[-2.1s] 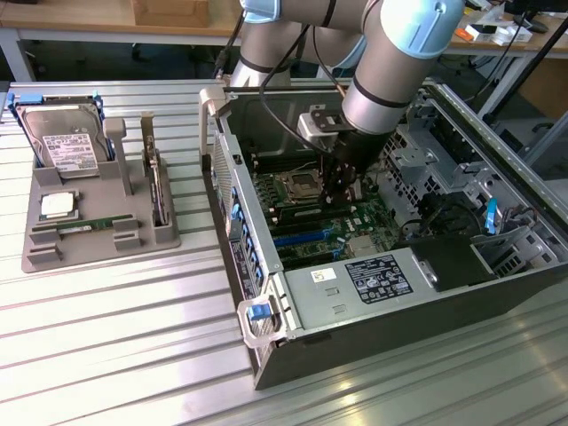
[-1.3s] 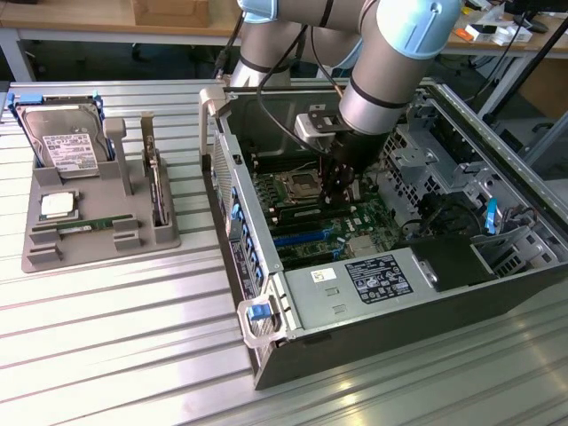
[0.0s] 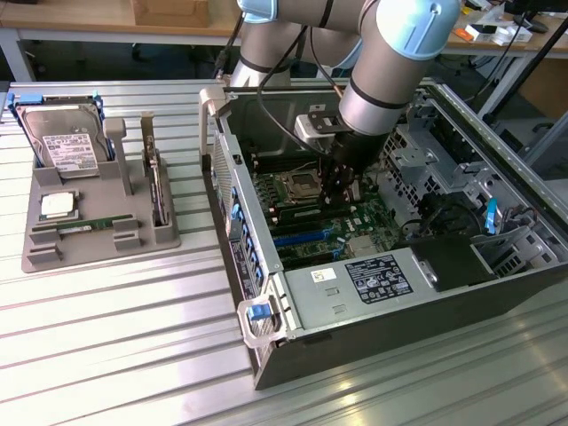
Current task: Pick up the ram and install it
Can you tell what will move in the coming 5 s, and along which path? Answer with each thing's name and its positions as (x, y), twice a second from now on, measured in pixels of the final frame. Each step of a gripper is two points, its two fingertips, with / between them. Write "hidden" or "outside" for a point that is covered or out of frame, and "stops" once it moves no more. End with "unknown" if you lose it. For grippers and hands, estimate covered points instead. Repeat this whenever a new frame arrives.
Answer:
gripper: (321, 205)/(321, 206) (321, 206)/(321, 207) (321, 206)/(321, 207) (321, 207)/(321, 208) (320, 205)/(322, 209) (324, 198)/(325, 198) (342, 196)/(342, 196) (363, 191)/(363, 191) (375, 182)/(375, 182) (383, 173)/(383, 173) (384, 171)/(384, 172)

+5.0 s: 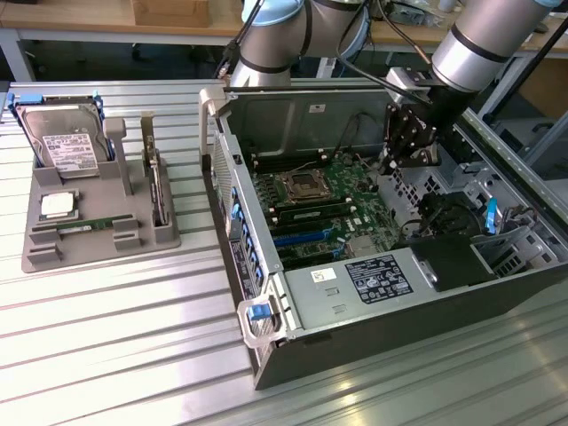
gripper: (384, 171)/(384, 172) (377, 173)/(377, 173) (362, 180)/(362, 180) (355, 187)/(355, 187) (352, 191)/(352, 191) (348, 198)/(348, 198) (347, 202)/(347, 202) (350, 200)/(350, 200) (341, 200)/(342, 200) (320, 203)/(320, 203) (294, 206)/(294, 207)

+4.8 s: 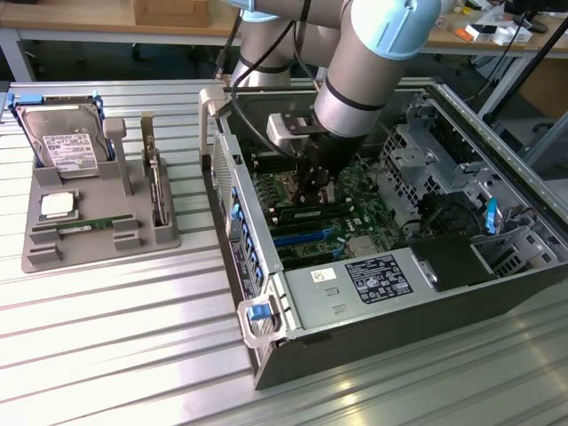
gripper: (300, 205)/(300, 206) (290, 208)/(290, 208) (288, 212)/(288, 212) (290, 206)/(290, 206) (298, 198)/(298, 198) (316, 195)/(317, 195) (341, 191)/(341, 191) (365, 186)/(365, 186) (378, 176)/(378, 176) (384, 166)/(384, 166) (387, 161)/(388, 162)

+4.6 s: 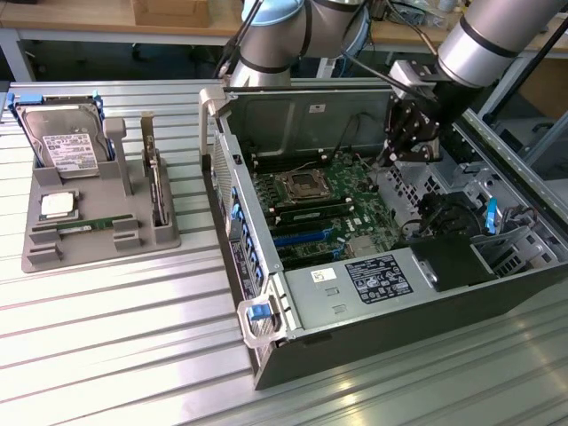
gripper: (385, 165)/(385, 165) (387, 161)/(388, 162) (388, 161)/(388, 161) (388, 161)/(388, 161) (388, 161)/(388, 161) (389, 160)/(390, 160) (390, 160)/(390, 160) (391, 159)/(391, 159) (393, 159)/(393, 159) (395, 160)/(395, 160) (404, 173)/(404, 173)

